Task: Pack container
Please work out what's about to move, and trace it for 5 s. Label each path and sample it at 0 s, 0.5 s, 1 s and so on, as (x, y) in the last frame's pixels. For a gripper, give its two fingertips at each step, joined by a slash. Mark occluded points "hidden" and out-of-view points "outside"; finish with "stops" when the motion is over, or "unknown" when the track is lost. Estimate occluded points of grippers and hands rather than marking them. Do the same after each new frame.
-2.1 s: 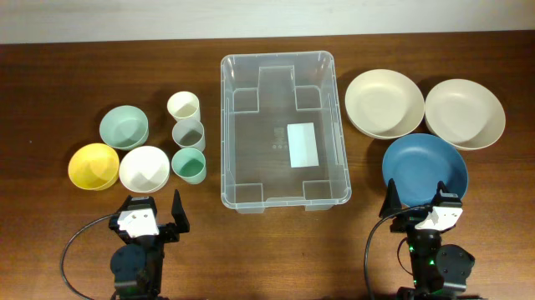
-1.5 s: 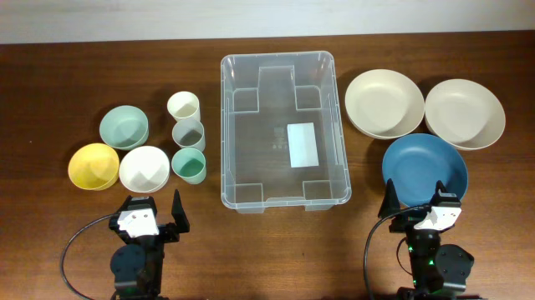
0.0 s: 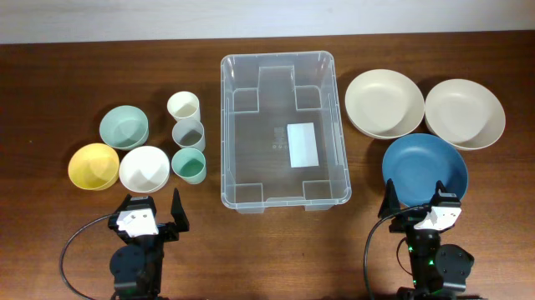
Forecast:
robot's left gripper: (132, 195)/(176, 190) (129, 195)/(173, 189) (129, 165)/(176, 162) (146, 154)/(189, 153) (146, 149)/(188, 147) stops
robot's right gripper: (390, 181)/(433, 183) (393, 181)/(436, 185) (458, 153)/(501, 180) (468, 175)/(503, 207) (439, 177)/(466, 197) (443, 190)/(452, 196) (446, 198)/(448, 199) (447, 200)/(447, 200) (464, 185)/(464, 185) (461, 183)/(472, 191) (446, 188)/(460, 198)

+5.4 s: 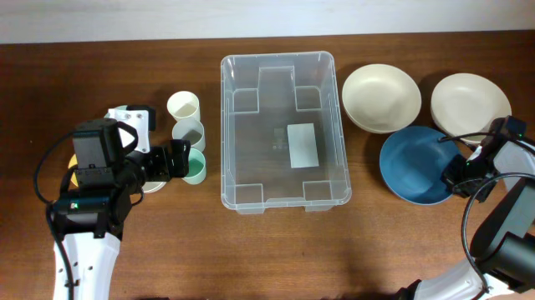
blue bowl: (420, 165) (417, 164) (416, 167) (416, 167) (416, 167) (416, 167) (418, 167) (420, 163) (402, 136) (336, 90) (280, 100)
robot's right gripper: (448, 190)/(449, 190) (445, 191)/(445, 191) (468, 178)/(468, 178) (473, 175)/(473, 175) (475, 165)/(484, 173) (447, 175)/(459, 189) (445, 185)/(447, 187) (442, 190)/(442, 190) (448, 157)/(448, 157) (366, 88)/(366, 88) (316, 91)/(316, 91)

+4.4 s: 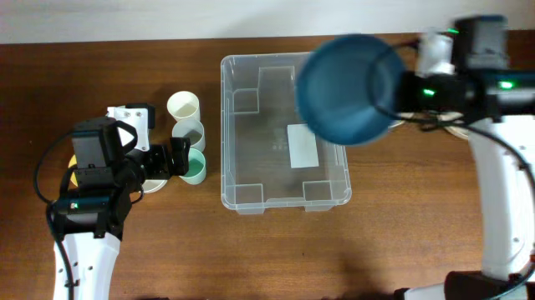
blue bowl: (350, 89) (279, 95) (284, 116) (284, 121) stops
large cream bowl: (379, 95) (379, 95) (379, 95) (379, 95) (379, 95) (379, 95) (379, 95) (371, 97) (374, 82) (361, 48) (290, 122)
robot's right gripper: (387, 91)/(387, 91) (317, 88)/(317, 88) (308, 94)/(323, 93) (347, 48)/(370, 52) (404, 102)/(422, 118) (391, 114)/(406, 131) (386, 122)/(393, 131) (387, 125)/(387, 125) (398, 106)/(398, 106) (395, 66)/(395, 66) (322, 93)/(322, 93)

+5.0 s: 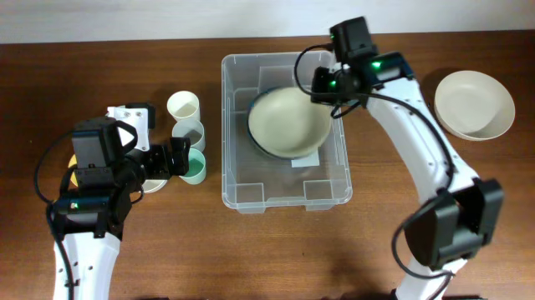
large beige bowl: (475, 105) (475, 105) (475, 105) (475, 105) (475, 105) (470, 104) (460, 102) (437, 88) (388, 52) (297, 81) (281, 113)
robot's right gripper: (322, 93)/(322, 93) (318, 93)/(324, 93) (465, 58)/(479, 73) (498, 118)/(507, 137) (483, 124)/(491, 142) (468, 129)/(474, 141) (467, 134)/(467, 134) (465, 132)/(465, 132) (430, 66)/(430, 66) (320, 92)/(320, 92) (311, 95)/(321, 96)

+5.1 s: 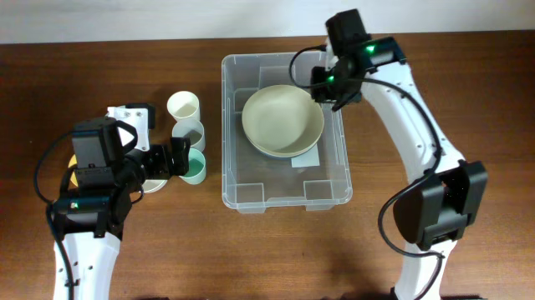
green cup: (189, 166) (189, 166) (189, 166) (189, 166) (189, 166) (189, 166) (191, 166) (195, 167) (199, 150) (209, 129) (244, 142)
robot's left gripper: (145, 143)/(188, 142) (149, 142)/(192, 142) (166, 134)/(209, 135) (158, 148)/(201, 148) (157, 157)/(199, 157) (163, 165)/(201, 165) (172, 168)/(195, 168) (180, 169)/(187, 168) (184, 173)/(184, 173) (198, 122)/(198, 122) (230, 139)/(230, 139)
robot's right gripper: (317, 94)/(327, 95) (475, 105)/(485, 115) (457, 150)/(467, 157) (444, 154)/(457, 161) (438, 158)/(450, 165) stops

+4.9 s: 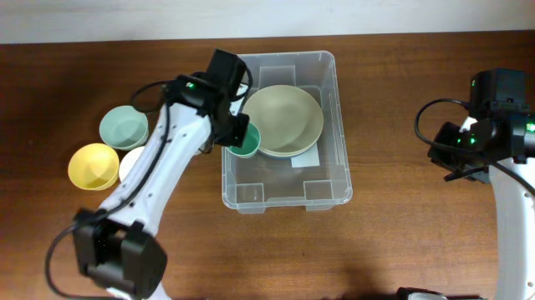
green cup: (242, 140) (247, 150) (242, 154) stops
grey cup: (189, 136) hidden hidden (189, 136) (189, 136) (189, 136) (195, 137) (211, 123) (230, 124) (240, 141) (241, 149)
clear plastic container: (286, 131) (280, 130) (273, 130) stops
robot's left gripper: (228, 136)/(228, 136) (234, 146)/(235, 146) (228, 143)/(240, 146) (205, 100)/(233, 107) (153, 105)/(179, 104) (171, 136)/(194, 135) (183, 140)/(185, 140) (176, 122)/(176, 122) (224, 124)/(224, 124) (221, 136)/(230, 138) (178, 80)/(218, 87)

